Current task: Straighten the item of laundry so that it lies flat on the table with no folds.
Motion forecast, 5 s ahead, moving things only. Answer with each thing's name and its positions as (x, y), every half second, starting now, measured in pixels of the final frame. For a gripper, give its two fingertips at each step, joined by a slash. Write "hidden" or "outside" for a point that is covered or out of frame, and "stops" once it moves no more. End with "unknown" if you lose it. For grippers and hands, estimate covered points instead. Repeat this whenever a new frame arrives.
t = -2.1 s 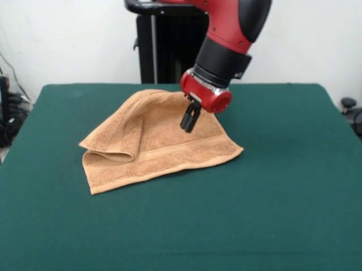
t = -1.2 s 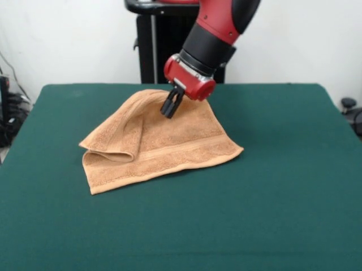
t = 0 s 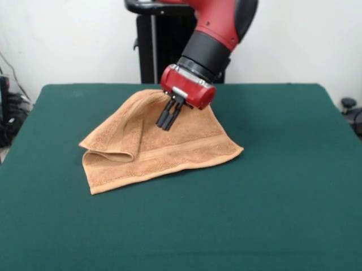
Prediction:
orange towel: (158, 141) (158, 141) (159, 141) (160, 142) (163, 145) (171, 152) (181, 159) (191, 164) (208, 167) (217, 167) (218, 167)
gripper: (162, 129)/(162, 129) (157, 133)/(157, 133) (155, 147)/(155, 147) (161, 159)/(161, 159) (165, 163)/(165, 163) (175, 170)/(175, 170) (189, 177)/(189, 177) (195, 179)/(195, 179) (226, 179)/(226, 179) (246, 172)/(246, 172) (236, 174)/(236, 174)

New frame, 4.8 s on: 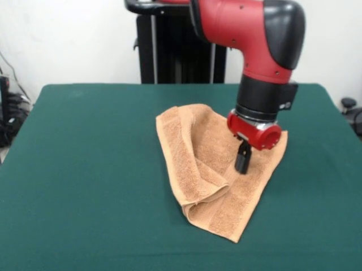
orange towel: (218, 167) (217, 167) (217, 167) (217, 167) (217, 167) (217, 168) (214, 168) (209, 168) (203, 168) (198, 168) (197, 168)
gripper: (242, 173)/(242, 173) (237, 174)/(237, 174) (237, 174)/(237, 174) (237, 174)/(237, 174) (236, 174)/(236, 174) (226, 177)/(226, 177) (199, 176)/(199, 176) (185, 180)/(185, 180) (172, 183)/(172, 183) (142, 189)/(142, 189) (142, 189)/(142, 189)

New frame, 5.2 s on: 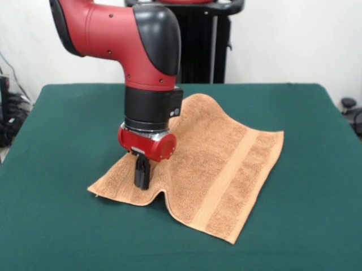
gripper: (142, 189)/(142, 189) (141, 189)/(141, 189) (137, 177)/(137, 177) (147, 164)/(147, 164) (149, 162)/(149, 162) (161, 159)/(161, 159) (188, 161)/(188, 161) (223, 164)/(223, 164) (249, 170)/(249, 170) stops

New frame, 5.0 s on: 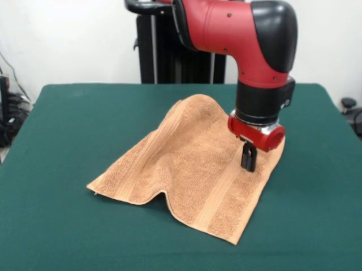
orange towel: (197, 168) (197, 168) (197, 168) (197, 168) (197, 168) (197, 168) (197, 168) (197, 168) (198, 169) (201, 170) (220, 174)
gripper: (248, 171)/(248, 171) (248, 167)/(248, 167) (279, 159)/(279, 159) (260, 159)/(260, 159) (226, 161)/(226, 161) (224, 168)/(224, 168) (224, 168)/(224, 168) (224, 169)/(224, 169) (224, 169)/(224, 169) (234, 170)/(234, 170) (279, 174)/(279, 174)

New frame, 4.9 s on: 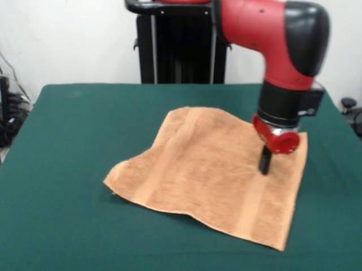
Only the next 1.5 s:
orange towel: (218, 174) (232, 177) (238, 178) (238, 178)
gripper: (270, 173)/(270, 173) (290, 174)/(290, 174) (284, 172)/(284, 172) (252, 157)/(252, 157)

